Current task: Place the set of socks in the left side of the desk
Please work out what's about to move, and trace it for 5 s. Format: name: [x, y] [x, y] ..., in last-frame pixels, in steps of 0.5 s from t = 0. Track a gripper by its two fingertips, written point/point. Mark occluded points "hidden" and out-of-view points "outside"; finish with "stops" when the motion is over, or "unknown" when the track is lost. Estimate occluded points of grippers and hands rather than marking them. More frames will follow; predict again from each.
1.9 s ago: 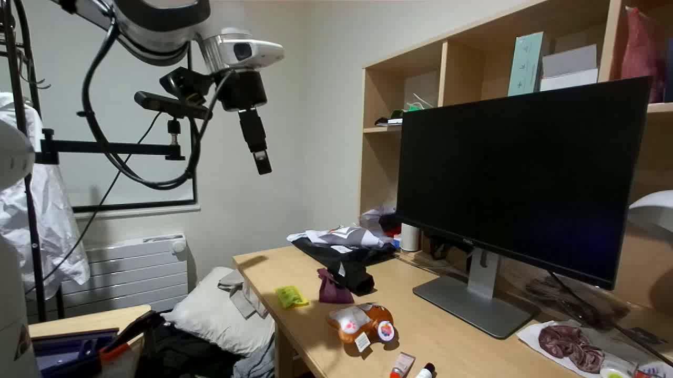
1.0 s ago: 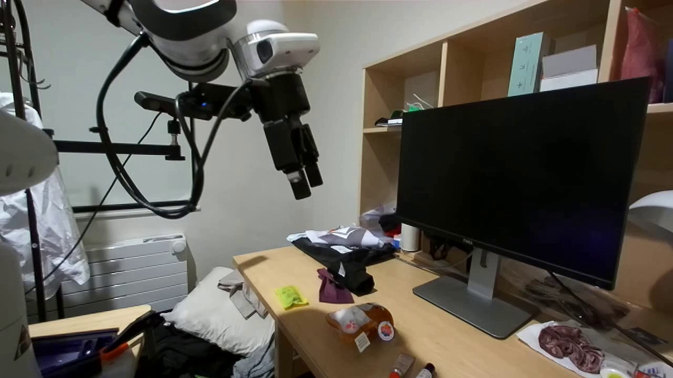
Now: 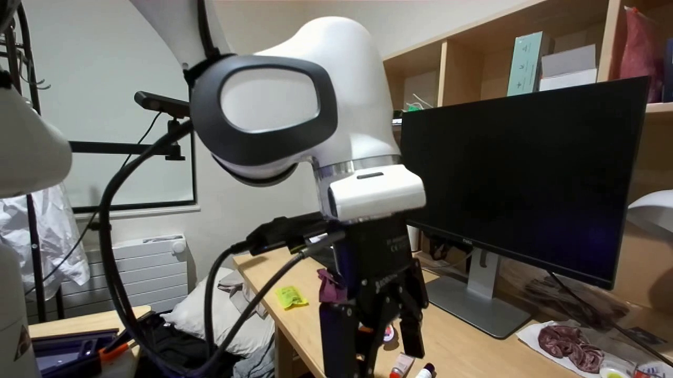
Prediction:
gripper: outside/[413, 356] outside/[418, 364] outside outside outside outside outside outside outside outside outside

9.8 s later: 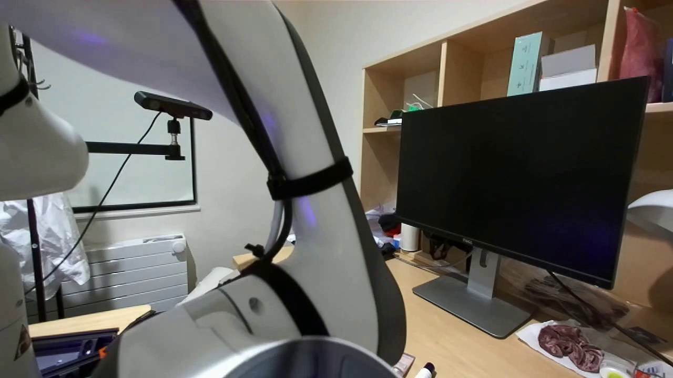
black sock or glove set with card tag: hidden hidden hidden hidden hidden [330, 284] [302, 236] [293, 218] [305, 240] [318, 259] [336, 277]
gripper: outside outside [371, 373]/[375, 368] [370, 373]/[375, 368] [367, 302]/[370, 298] [339, 195]/[341, 192] [305, 154]/[306, 151] [292, 141]/[293, 138] [306, 176]/[307, 173] [328, 204]/[329, 201] [356, 217]/[358, 210]

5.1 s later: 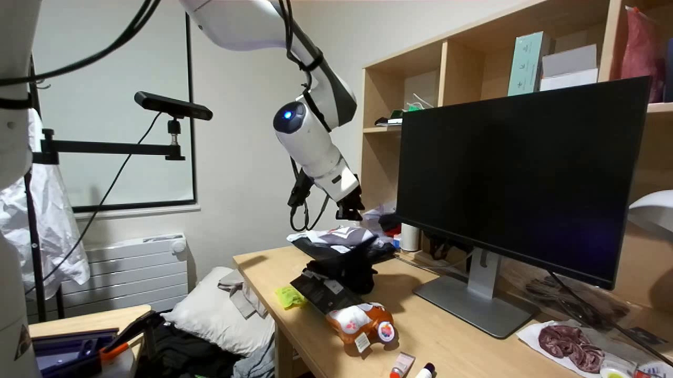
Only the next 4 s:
gripper: [359, 218]/[361, 209] [370, 225]/[373, 202] [369, 217]/[370, 189] [375, 226]/[376, 196] [389, 253]/[391, 221] [357, 250]/[357, 221] [357, 269]/[344, 243] [367, 277]/[337, 252] [375, 283]/[336, 261]

